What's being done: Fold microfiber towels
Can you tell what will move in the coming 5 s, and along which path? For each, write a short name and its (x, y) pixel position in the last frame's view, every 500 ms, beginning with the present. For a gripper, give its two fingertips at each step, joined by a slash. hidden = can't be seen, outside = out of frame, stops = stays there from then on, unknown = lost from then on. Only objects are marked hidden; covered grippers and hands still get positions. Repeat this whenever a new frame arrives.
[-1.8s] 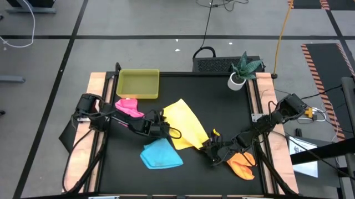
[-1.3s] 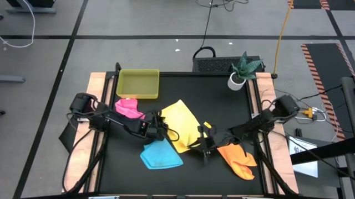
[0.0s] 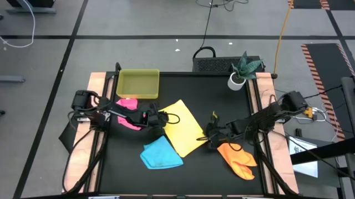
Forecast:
yellow microfiber towel: (184, 128) (184, 127) (187, 122) (189, 122) (195, 120) (197, 121) (196, 119) stops
left gripper: (166, 124)/(165, 117) (166, 123)/(166, 119) (165, 122)/(165, 117) (167, 125)/(167, 119) (169, 131)/(170, 125) (172, 131)/(172, 125) (172, 128)/(173, 122) (173, 125)/(174, 120) (166, 132)/(166, 126) (166, 134)/(166, 129) (172, 133)/(172, 127)
right gripper: (200, 140)/(202, 133) (200, 135)/(201, 131) (202, 130)/(204, 126) (203, 127)/(204, 125) (214, 113)/(212, 109) (216, 115)/(214, 112) (208, 123)/(207, 118) (201, 130)/(200, 125) (185, 133)/(185, 127) (175, 133)/(176, 129) (175, 132)/(176, 130)

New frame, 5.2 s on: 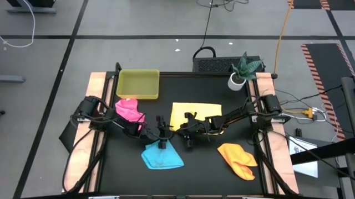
yellow microfiber towel: (196, 118) (196, 118) (194, 117) (193, 117) (193, 117) (195, 118) (194, 118) (194, 110) (193, 112) (194, 116) (195, 119)
left gripper: (174, 133)/(174, 127) (176, 133)/(176, 128) (174, 126)/(174, 123) (173, 120)/(172, 118) (175, 121)/(175, 120) (180, 127)/(180, 126) (175, 104)/(175, 103) (175, 85)/(175, 84) (177, 101)/(177, 100) (178, 118)/(178, 117) (177, 124)/(177, 123)
right gripper: (175, 133)/(176, 130) (176, 133)/(177, 130) (189, 138)/(191, 134) (202, 144)/(204, 137) (212, 141)/(213, 135) (218, 132)/(219, 130) (216, 108)/(216, 107) (217, 89)/(217, 88) (215, 105)/(215, 104) (214, 122)/(214, 120) (216, 127)/(216, 126)

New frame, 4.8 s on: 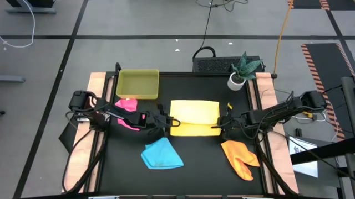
yellow microfiber towel: (195, 118) (195, 120) (196, 123) (195, 124) (194, 127) (195, 128) (196, 129) (196, 130) (196, 130) (196, 129) (195, 125)
left gripper: (177, 123)/(177, 122) (177, 126)/(177, 125) (176, 129)/(176, 127) (175, 132)/(175, 130) (172, 136)/(172, 135) (172, 138)/(172, 137) (173, 140)/(173, 138) (173, 141)/(173, 139) (175, 141)/(176, 134) (174, 130)/(175, 122) (172, 124)/(172, 117)
right gripper: (215, 125)/(215, 124) (217, 129)/(217, 128) (218, 132)/(218, 131) (219, 132)/(219, 131) (219, 133)/(219, 131) (220, 134)/(220, 133) (221, 136)/(221, 134) (221, 137)/(221, 135) (220, 137)/(220, 132) (218, 132)/(217, 126) (217, 121)/(215, 115)

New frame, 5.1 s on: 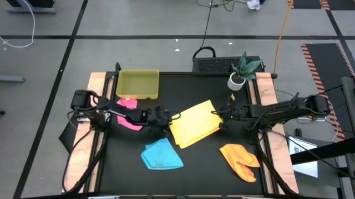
left gripper: (172, 124)/(172, 118) (172, 123)/(175, 117) (173, 123)/(175, 118) (173, 124)/(175, 119) (173, 124)/(175, 119) (174, 130)/(174, 124) (176, 131)/(177, 124) stops
right gripper: (217, 118)/(215, 113) (212, 131)/(213, 124) (207, 132)/(209, 126) (202, 133)/(204, 128) (197, 134)/(200, 129) (205, 129)/(205, 124) (206, 130)/(209, 125) (211, 136)/(212, 131) (210, 137)/(211, 132) (211, 134)/(211, 130) (212, 130)/(212, 126)

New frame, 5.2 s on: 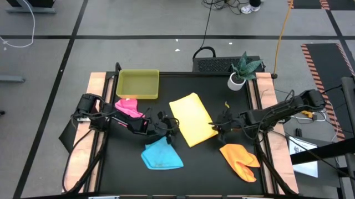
yellow microfiber towel: (193, 120) (193, 120) (193, 120) (193, 120) (194, 119) (195, 118) (195, 118) (195, 118) (190, 120) (191, 125) (190, 133)
left gripper: (176, 130)/(177, 123) (176, 130)/(177, 123) (176, 130)/(177, 123) (176, 130)/(177, 123) (176, 130)/(177, 123) (178, 130)/(179, 124) (187, 129)/(187, 124) (195, 128)/(195, 123) (186, 128)/(187, 123) (183, 134)/(184, 129) (181, 140)/(182, 135)
right gripper: (212, 129)/(212, 124) (210, 128)/(210, 125) (208, 128)/(208, 126) (213, 129)/(213, 126) (217, 130)/(218, 126) (218, 130)/(219, 124) (215, 131)/(216, 125) (212, 133)/(214, 127) (204, 137)/(207, 131) (200, 139)/(203, 136) (200, 139)/(202, 136)

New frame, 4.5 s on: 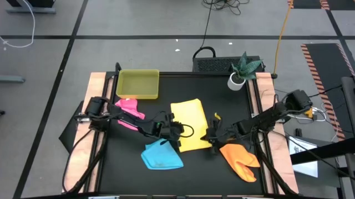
yellow microfiber towel: (191, 125) (190, 133) (190, 138) stops
left gripper: (183, 134)/(184, 129) (181, 140)/(182, 135) (179, 142)/(180, 137) (178, 139)/(179, 134) stops
right gripper: (200, 139)/(203, 136) (200, 139)/(202, 136) (200, 135)/(201, 132) (200, 125)/(200, 121) (199, 119)/(197, 116) (199, 115)/(198, 113) (201, 115)/(200, 113) (202, 119)/(201, 116) (200, 118)/(200, 114) (198, 117)/(198, 113) (196, 116)/(197, 112)

